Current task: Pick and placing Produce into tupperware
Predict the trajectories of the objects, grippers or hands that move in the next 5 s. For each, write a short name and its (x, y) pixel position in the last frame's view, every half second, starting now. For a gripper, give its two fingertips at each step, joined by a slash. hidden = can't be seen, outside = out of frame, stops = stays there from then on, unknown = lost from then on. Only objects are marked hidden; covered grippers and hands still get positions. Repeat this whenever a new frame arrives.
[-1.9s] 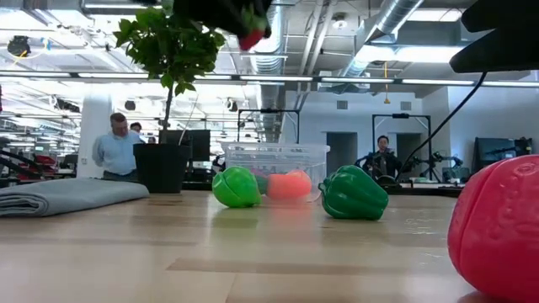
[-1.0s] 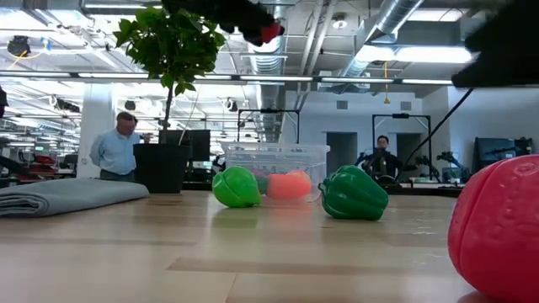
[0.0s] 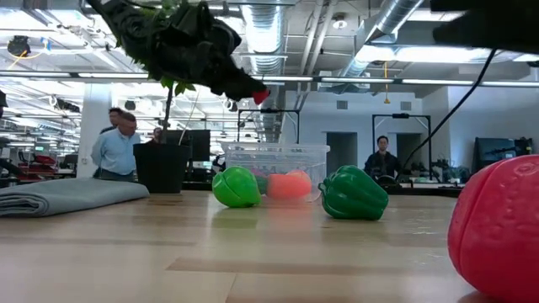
small red toy fruit with green top: (260, 93) (263, 113) (265, 133) (258, 159) (252, 179) stops
pink-red toy strawberry: (514, 228) (514, 228) (514, 228) (514, 228) (514, 228) (514, 228) (514, 228) (514, 228) (500, 222) (498, 223) (494, 222)
robot's left gripper: (268, 90)/(265, 87) (262, 104)/(260, 102) (275, 131)/(272, 129) (279, 135)/(277, 134) (283, 122)/(279, 121) (247, 70)/(227, 62) (136, 46)/(77, 13) (74, 73)/outside (59, 101)/outside (70, 93)/outside (68, 91)/outside
robot's right gripper: (433, 7)/(435, 39) outside/(439, 25) outside/(439, 28) outside/(438, 32) (439, 8)/(438, 42) (531, 12)/(486, 68) outside/(488, 88) outside/(467, 110) outside/(470, 186) outside/(459, 186) (507, 189)/(435, 209)

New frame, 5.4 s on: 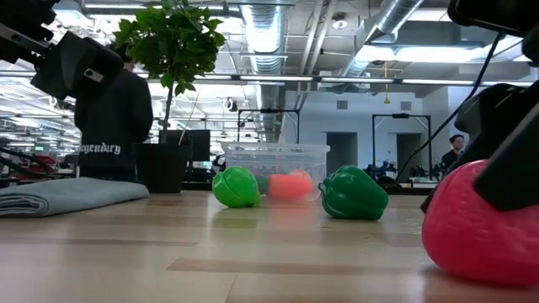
pink-red toy strawberry: (488, 221) (485, 220) (482, 218) (486, 216) (502, 214) (497, 206) (482, 91) (451, 14) (419, 10) (387, 38) (352, 69)
robot's left gripper: (66, 91)/outside (67, 90)/outside (70, 86)/outside (70, 86)/outside (71, 86)/outside (71, 86)/outside (72, 86)/outside (82, 71)/outside (95, 50)/(10, 19) stops
robot's right gripper: (491, 191)/(429, 211) (479, 294)/(425, 267) (490, 279)/(437, 258) (483, 275)/(439, 259) (506, 253)/(449, 244) (487, 238)/(440, 234) (470, 155)/(428, 176) outside/(413, 27) outside/(401, 13) (360, 57)/(374, 56) (334, 81)/(350, 74)

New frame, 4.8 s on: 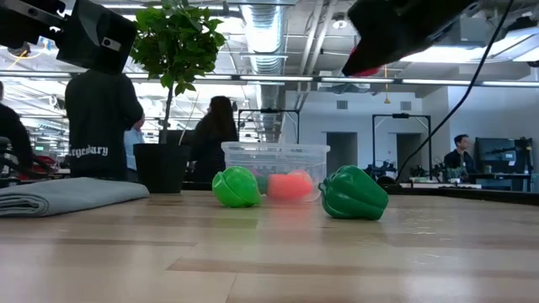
pink-red toy strawberry: (365, 60) (328, 81) (293, 101) (278, 119) (274, 130) (273, 132) (274, 148) (274, 161) (273, 172) stops
robot's left gripper: (95, 49)/(10, 21) (97, 46)/(12, 19) (97, 47)/(12, 20) (96, 48)/(11, 22) (97, 50)/(12, 24) (98, 50)/(14, 24) (103, 52)/(25, 28) (104, 52)/(25, 28) (103, 54)/(25, 30) (105, 59)/(29, 37) (111, 58)/(41, 37)
robot's right gripper: (344, 74)/(360, 69) (314, 94)/(328, 86) (275, 102)/(288, 102) (260, 137)/(272, 138) (258, 140)/(271, 143) (257, 139)/(270, 143) (259, 141)/(272, 145) (254, 133)/(272, 140) (283, 87)/(297, 95) (343, 72)/(352, 78) (399, 80)/(403, 99)

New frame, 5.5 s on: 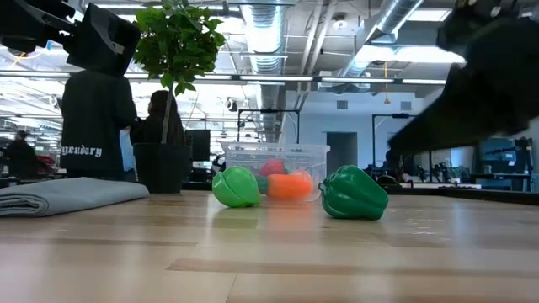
dark green toy bell pepper: (354, 194) (354, 194) (354, 194) (354, 194) (354, 194) (354, 194) (355, 194) (356, 193) (357, 191) (359, 163) (354, 118)
robot's left gripper: (114, 57)/(46, 34) (124, 59)/(64, 40) (124, 60)/(65, 39) (121, 80)/(65, 63) (120, 84)/(64, 67) (122, 77)/(66, 60) stops
robot's right gripper: (389, 146)/(395, 151) (390, 162)/(391, 169) (363, 166)/(367, 171) (340, 173)/(346, 182) (337, 176)/(343, 189) (334, 193)/(343, 203) (325, 209)/(334, 210) (327, 210)/(334, 211) (328, 211)/(334, 211) (331, 201)/(335, 204) (322, 102)/(324, 118)

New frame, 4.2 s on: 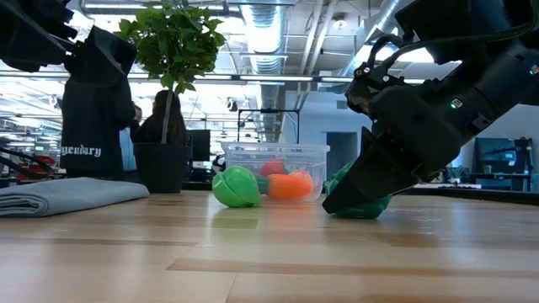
dark green toy bell pepper: (358, 191) (359, 145) (348, 100) (335, 57) (326, 62) (319, 66) (305, 80) (285, 105) (282, 120) (282, 121) (286, 129)
robot's left gripper: (123, 77)/(67, 59) (123, 77)/(68, 60) (123, 77)/(68, 60) (124, 76)/(68, 61) (125, 71)/(69, 56) (128, 62)/(71, 46) (129, 58)/(73, 41) stops
robot's right gripper: (328, 211)/(334, 211) (329, 169)/(333, 177) (319, 62)/(320, 80) (310, 42)/(316, 55) (300, 66)/(310, 74) (294, 65)/(303, 74) (284, 82)/(294, 90) (263, 105)/(272, 112) (260, 123)/(269, 129) stops

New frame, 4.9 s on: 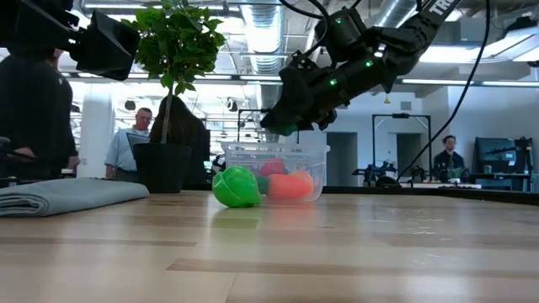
dark green toy bell pepper: (282, 122) (300, 158) (304, 165) stops
robot's left gripper: (128, 58)/(72, 41) (128, 58)/(72, 41) (128, 58)/(72, 41) (149, 73)/(110, 63) (173, 82)/(150, 72) (185, 69)/(170, 50) (185, 118)/(196, 96) (210, 151)/(230, 140) (212, 148)/(234, 138) (238, 130)/(258, 111) (274, 91)/(285, 58)
robot's right gripper: (260, 124)/(270, 130) (259, 123)/(270, 130) (258, 121)/(269, 129) (262, 32)/(269, 48) outside outside outside outside outside outside outside

